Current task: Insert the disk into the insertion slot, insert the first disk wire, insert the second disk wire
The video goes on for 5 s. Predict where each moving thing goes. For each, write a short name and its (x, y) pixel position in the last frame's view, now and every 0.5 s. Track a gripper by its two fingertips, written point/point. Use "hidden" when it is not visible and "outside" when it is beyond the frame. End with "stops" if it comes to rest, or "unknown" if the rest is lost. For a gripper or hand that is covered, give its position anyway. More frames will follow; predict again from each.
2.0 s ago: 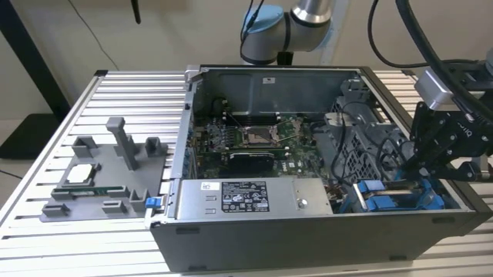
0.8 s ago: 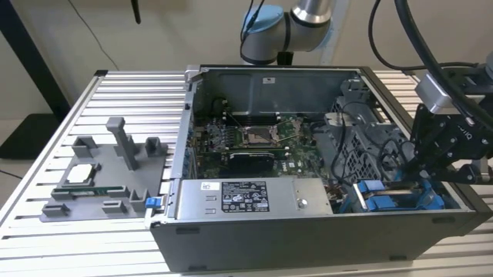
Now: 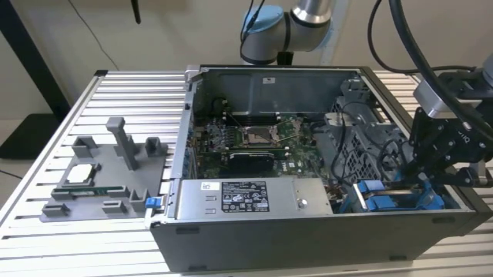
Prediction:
gripper: (410, 176)/(410, 176) (409, 177)/(409, 177) (409, 177)/(409, 177) (408, 176)/(408, 176) (407, 178)/(407, 178) (407, 179)/(407, 179) (401, 151)/(426, 199) (406, 144)/(432, 192) (411, 134)/(439, 183) (415, 125)/(445, 173) (417, 123)/(446, 171)

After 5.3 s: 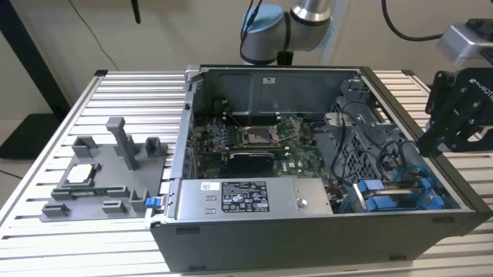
gripper: (418, 121)/(448, 168) (422, 118)/(452, 164) (424, 115)/(453, 159) (422, 116)/(452, 160) (421, 118)/(451, 162) (420, 120)/(450, 164) (419, 122)/(449, 165) (422, 135)/(438, 159) (426, 149)/(426, 149) (426, 149)/(426, 149) (428, 144)/(428, 144)

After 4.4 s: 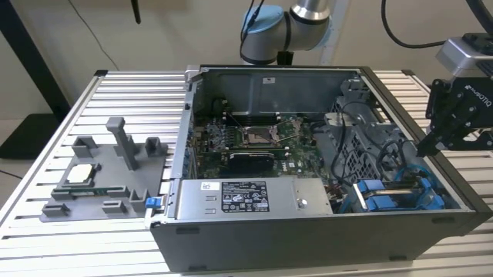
gripper: (426, 150)/(426, 150) (428, 145)/(428, 145) (425, 139)/(425, 139) (413, 136)/(413, 136) (399, 138)/(399, 138) (395, 140)/(395, 140) (399, 142)/(399, 142) (399, 145)/(399, 145) (399, 148)/(399, 148) (398, 149)/(398, 149) (397, 151)/(397, 151)

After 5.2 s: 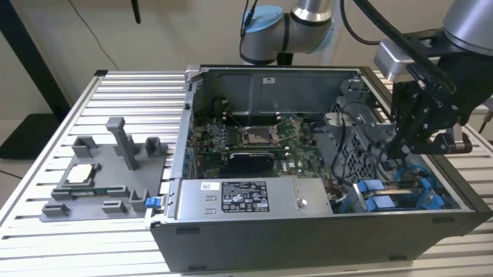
gripper: (396, 153)/(396, 153) (393, 157)/(393, 157) (393, 163)/(393, 163) (396, 170)/(396, 170) (398, 172)/(398, 172) (401, 175)/(401, 175) stops

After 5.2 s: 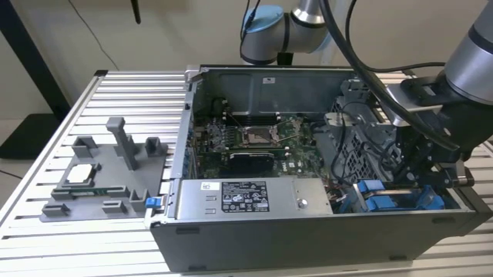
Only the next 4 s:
gripper: (401, 177)/(401, 177) (401, 177)/(401, 177) (401, 177)/(401, 177) (401, 178)/(401, 178) (399, 180)/(399, 180) (390, 153)/(416, 201) (395, 145)/(422, 194) (402, 135)/(431, 184) (409, 124)/(441, 173)

